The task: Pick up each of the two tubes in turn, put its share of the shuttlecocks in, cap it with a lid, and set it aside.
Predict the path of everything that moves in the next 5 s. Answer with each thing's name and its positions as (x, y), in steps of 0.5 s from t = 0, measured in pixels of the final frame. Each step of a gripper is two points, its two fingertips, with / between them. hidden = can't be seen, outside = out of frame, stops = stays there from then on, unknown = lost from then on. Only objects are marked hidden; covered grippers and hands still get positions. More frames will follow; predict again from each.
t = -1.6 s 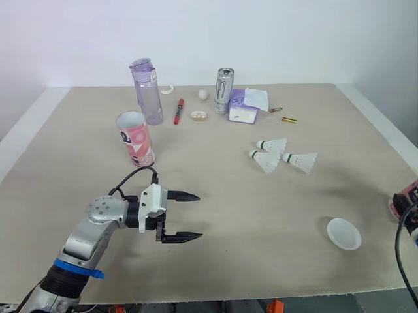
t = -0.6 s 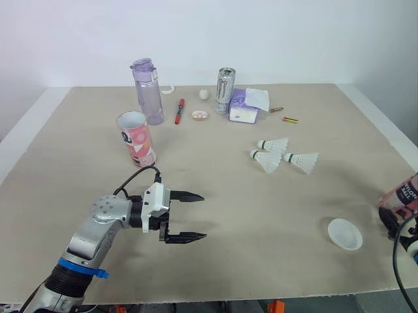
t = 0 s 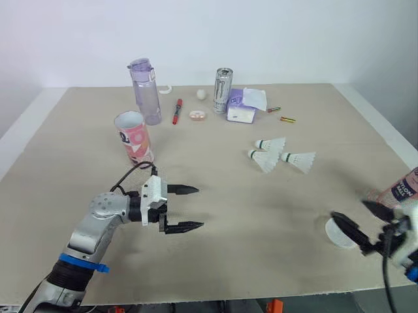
pink shuttlecock tube: (137, 139) (137, 139) (137, 139) (137, 139) (138, 138) (139, 136) (151, 145) (166, 157) (181, 169) (193, 178) (197, 179)
left gripper: (199, 190)/(204, 224) (176, 179)/(188, 204) (152, 168)/(171, 184) (129, 156)/(154, 164) (132, 151)/(156, 158) (137, 148)/(160, 155) (149, 156)/(167, 166) (163, 167)/(175, 182) (178, 177)/(182, 197) (181, 186)/(184, 204) (181, 187)/(182, 205)
right gripper: (361, 200)/(330, 213) (320, 186)/(297, 204) (279, 172)/(264, 195) (238, 158)/(231, 185) (238, 157)/(229, 183) (237, 157)/(229, 183) (238, 161)/(230, 189) (238, 167)/(231, 196) (239, 172)/(233, 203) (244, 174)/(236, 204) (260, 171)/(246, 193)

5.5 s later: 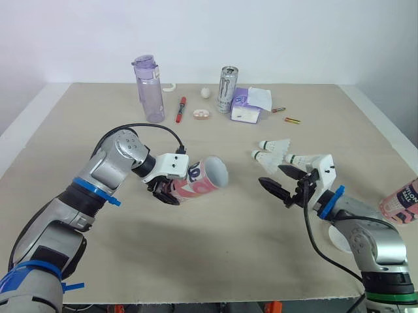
white shuttlecock: (266, 160) (266, 160) (264, 159) (260, 157) (247, 158) (235, 163) hidden hidden hidden hidden hidden
right gripper: (278, 166)/(258, 179) (272, 163)/(251, 172) (266, 161)/(253, 166) (260, 161)/(254, 163) (251, 169)/(248, 172) (247, 172)/(242, 176) (276, 167)/(265, 174) (305, 162)/(287, 173) (312, 160)/(296, 170) (305, 160)/(296, 165) (294, 160)/(291, 162)

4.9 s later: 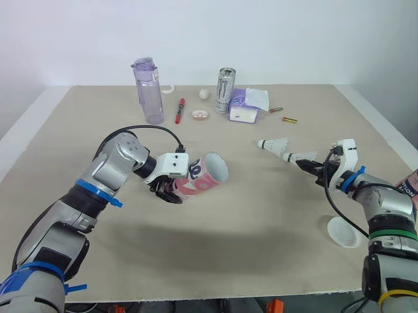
white shuttlecock: (300, 158) (275, 157) (251, 156) (227, 158) (213, 168) hidden hidden hidden hidden hidden hidden
white shuttlecock: (275, 146) (275, 146) (275, 146) (275, 146) (275, 146) (275, 146) (275, 146) (275, 146) (274, 144) (273, 140) (255, 130)
right gripper: (299, 160)/(296, 162) (275, 162)/(272, 164) (251, 164)/(249, 167) (231, 164)/(229, 172) (240, 150)/(237, 177) (295, 131)/(275, 142) (295, 143)/(277, 148) (281, 144)/(266, 149) (274, 143)/(263, 147) (270, 143)/(267, 146) (256, 140)/(253, 142)

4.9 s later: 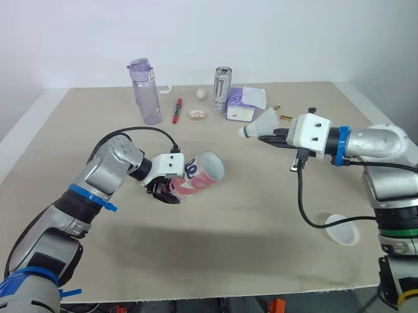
white shuttlecock: (260, 126) (237, 145) (223, 157) (212, 166) (210, 168) (212, 168) (212, 169) hidden hidden hidden (210, 170)
right gripper: (260, 136)/(257, 138) (238, 156)/(236, 159) (227, 158)/(226, 172) (219, 155)/(220, 182) (231, 133)/(226, 173) (225, 149)/(223, 163) (207, 163)/(208, 167) (197, 170)/(198, 173) (192, 173)/(193, 176) (194, 172)/(196, 175) (203, 168)/(204, 171)

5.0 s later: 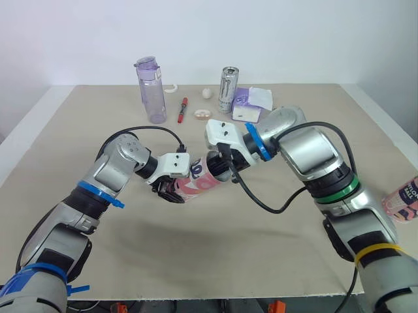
pink shuttlecock tube: (201, 175) (197, 175) (202, 175) (200, 168) (224, 184) (231, 195) stops
white shuttlecock: (210, 170) hidden (212, 170) (205, 161) (225, 173) (234, 187) stops
white round plastic lid: hidden hidden (351, 236) (357, 240) (357, 240) (357, 240) (357, 240) (357, 240) (355, 238) (343, 227) (332, 217)
left gripper: (183, 185)/(185, 203) (180, 185)/(182, 203) (185, 185)/(187, 203) (189, 179)/(194, 196) (227, 197)/(233, 216) (230, 204)/(234, 224) (230, 204)/(234, 225) stops
right gripper: (203, 168)/(204, 171) (190, 173)/(191, 176) (214, 161)/(215, 164) (256, 155)/(256, 158) (275, 170)/(275, 173) (280, 181)/(280, 185) (300, 183)/(296, 195) (350, 199)/(340, 224) (358, 214)/(351, 236) (344, 206)/(339, 221) (330, 198)/(327, 206)

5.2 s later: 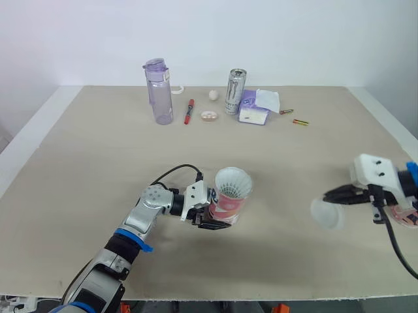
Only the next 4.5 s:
white round plastic lid: (327, 213) (289, 199) (250, 185) (235, 180) (236, 181) (235, 179) (234, 179) (231, 180) stops
right gripper: (324, 194)/(323, 200) (283, 181)/(283, 186) (242, 168)/(243, 173) (224, 162)/(229, 172) (223, 160)/(233, 178) (228, 137)/(234, 160) (221, 173)/(221, 178) (223, 178)/(223, 182) (223, 181)/(225, 186) (279, 178)/(279, 181)

